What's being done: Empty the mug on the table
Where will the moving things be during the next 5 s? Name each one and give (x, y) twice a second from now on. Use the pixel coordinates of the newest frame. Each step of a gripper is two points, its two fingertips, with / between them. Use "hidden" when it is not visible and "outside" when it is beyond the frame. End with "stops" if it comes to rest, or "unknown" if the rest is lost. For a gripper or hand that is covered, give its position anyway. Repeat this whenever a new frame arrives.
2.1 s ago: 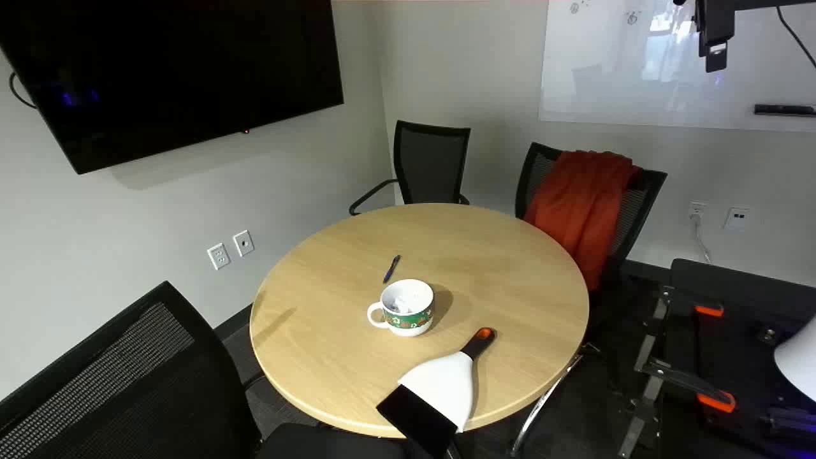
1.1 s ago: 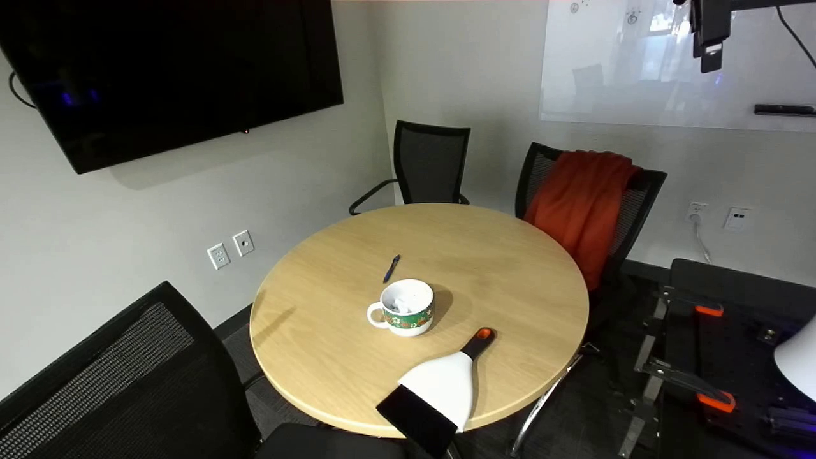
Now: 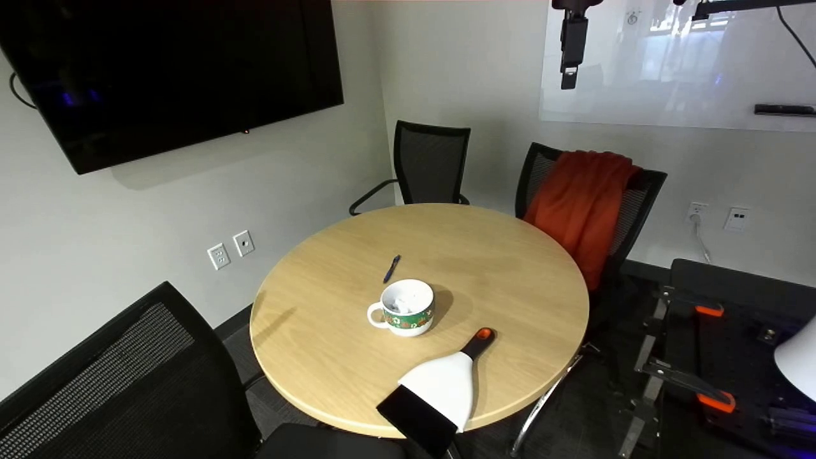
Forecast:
gripper: (564, 72)/(566, 87) (518, 100)/(518, 119) (472, 158)/(474, 177) (460, 179)/(460, 199) (457, 183)/(457, 203) (435, 210)/(433, 229) (423, 237)/(423, 257) (417, 247)/(418, 268) (411, 257)/(412, 278) (409, 262)/(410, 284) (405, 273)/(407, 292)

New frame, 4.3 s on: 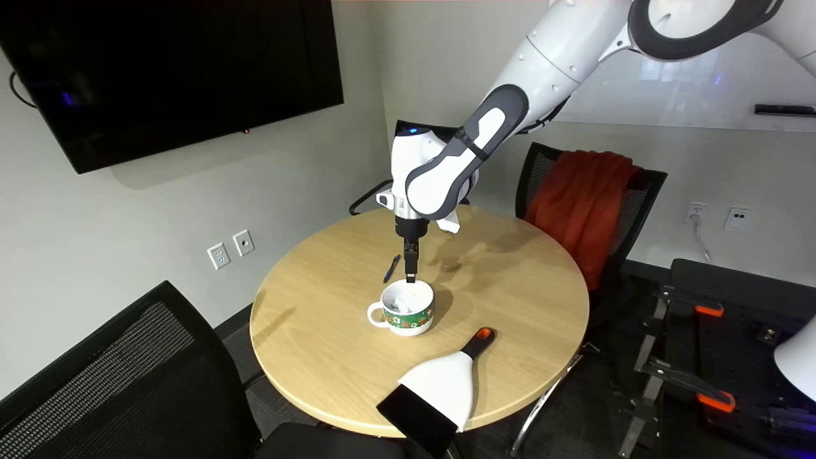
white mug with green band: (404, 307) (404, 306) (403, 304) (399, 301) (400, 289) (411, 260) (430, 243) (449, 227) (451, 223) hidden (476, 208)
small white foam pieces: (405, 305) (405, 303) (405, 302) (403, 299) (403, 288) (412, 259) (429, 244) (446, 229) (449, 228) hidden hidden
gripper: (410, 260)/(410, 280) (407, 267)/(409, 288) (404, 281)/(405, 293) (401, 287)/(401, 289) (406, 276)/(406, 279) (418, 245)/(417, 248) (441, 215)/(441, 218) (456, 204)/(456, 207) (456, 201)/(456, 205) (462, 194)/(462, 197) (471, 183)/(472, 186)

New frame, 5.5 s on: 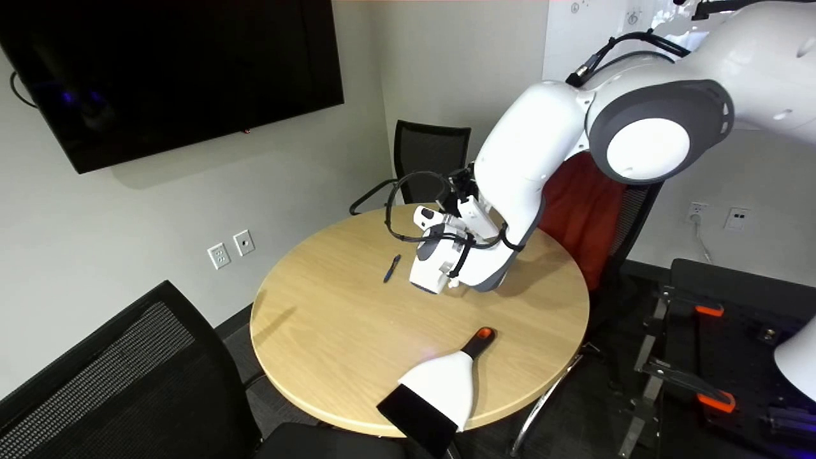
white mug with green band: hidden hidden hidden (445, 195) (399, 216) (364, 244) (360, 273) (372, 289) (376, 302) (378, 311) (377, 311)
gripper: (473, 165)/(474, 167) (481, 157)/(482, 159) (471, 159)/(473, 161) (440, 172)/(441, 176) (402, 188)/(402, 192) (368, 218)/(367, 222) (367, 252)/(366, 255) (380, 271)/(379, 274) (380, 283)/(381, 286) (374, 292)/(375, 295) (367, 280)/(371, 298)

